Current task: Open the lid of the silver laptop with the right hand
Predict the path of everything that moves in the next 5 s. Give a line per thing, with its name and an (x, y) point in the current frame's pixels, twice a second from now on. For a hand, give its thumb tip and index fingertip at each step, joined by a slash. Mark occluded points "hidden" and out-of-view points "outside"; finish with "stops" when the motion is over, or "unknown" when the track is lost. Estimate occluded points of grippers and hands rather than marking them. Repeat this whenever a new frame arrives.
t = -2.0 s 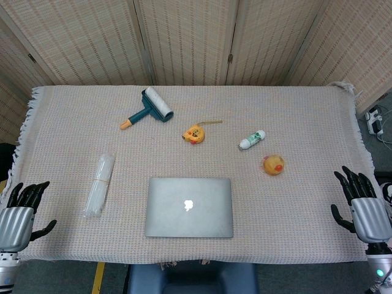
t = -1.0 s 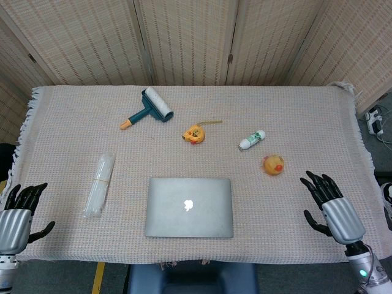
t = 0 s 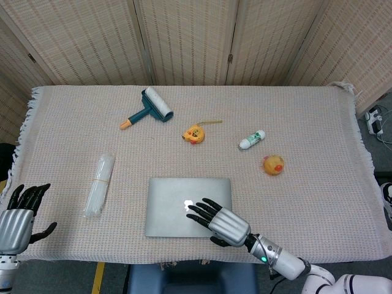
silver laptop: (189, 208) (189, 208) (189, 208) (189, 207) (189, 205) (188, 203) (187, 198) (186, 194) (186, 191) stops
left robot hand: (56, 224)/(50, 184) (55, 225)/(49, 186) (54, 225)/(48, 186) (53, 225)/(46, 186) (53, 226)/(45, 187) (53, 226)/(45, 187) (64, 227)/(62, 189) (77, 233)/(80, 208) (103, 243)/(113, 217) (125, 246)/(141, 214) (137, 239)/(154, 216)
right robot hand: (211, 238)/(186, 215) (195, 240)/(170, 220) (189, 240)/(163, 222) (187, 239)/(162, 221) (185, 236)/(161, 219) (183, 232)/(160, 218) (181, 225)/(159, 214) (179, 219)/(158, 207) (178, 215)/(157, 204) stops

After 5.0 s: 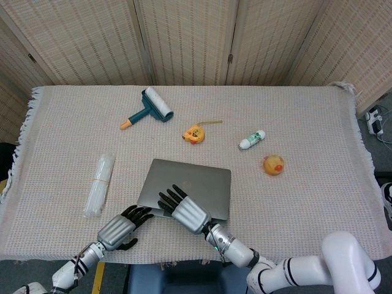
silver laptop: (186, 190) (187, 189) (187, 188) (187, 187) (187, 186) (188, 184) (188, 182) (187, 178) (186, 171) (185, 166) (184, 167)
left robot hand: (137, 239)/(154, 216) (143, 238)/(159, 214) (143, 237)/(160, 214) (144, 237)/(160, 214) (144, 237)/(161, 215) (145, 237)/(161, 215) (145, 237)/(161, 216) (145, 237)/(161, 216) (145, 237)/(162, 217) (145, 238)/(162, 217) (142, 235)/(159, 211)
right robot hand: (178, 214)/(158, 202) (179, 213)/(160, 202) (181, 212)/(162, 199) (185, 209)/(167, 194) (191, 198)/(174, 179) (199, 182)/(183, 161) (204, 164)/(189, 142) (208, 147)/(196, 123) (213, 134)/(203, 108) (219, 124)/(213, 99) (229, 136)/(217, 110)

